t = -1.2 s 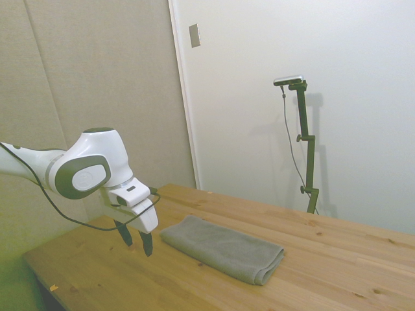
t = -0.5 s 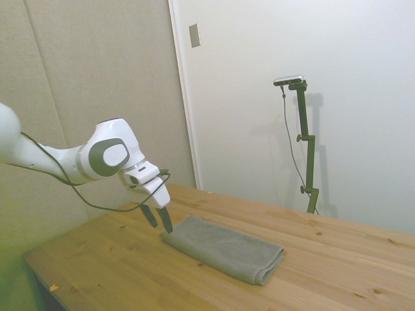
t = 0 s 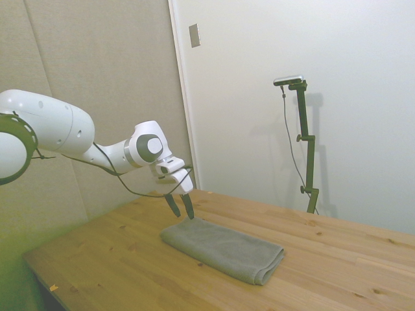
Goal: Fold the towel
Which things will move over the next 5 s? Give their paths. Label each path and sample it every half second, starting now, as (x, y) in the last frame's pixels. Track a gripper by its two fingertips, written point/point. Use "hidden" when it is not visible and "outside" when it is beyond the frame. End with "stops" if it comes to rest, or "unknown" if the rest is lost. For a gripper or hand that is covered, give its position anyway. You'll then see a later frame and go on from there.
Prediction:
gray towel: (223, 249) (223, 249) (223, 249) (223, 249) (223, 249) (223, 249) (224, 248) (226, 248) (230, 248) (235, 246) (240, 245)
gripper: (192, 218)/(180, 216) (185, 213)/(174, 214) (177, 219)/(167, 222) (184, 223)/(174, 227) (190, 224)/(180, 228) (192, 225)/(182, 229) (191, 227)/(184, 230) (191, 230)/(190, 230) (199, 219)/(199, 219) (219, 217)/(219, 217) (229, 216)/(228, 216)

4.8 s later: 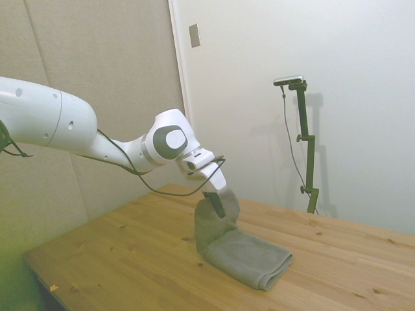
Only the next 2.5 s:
gray towel: (239, 245) (243, 246) (247, 250) (248, 254) (248, 256) (249, 258)
gripper: (223, 215)/(223, 215) (233, 221)/(232, 221) (245, 230)/(244, 230) (252, 237)/(249, 235) (257, 231)/(246, 225) (220, 233)/(201, 226)

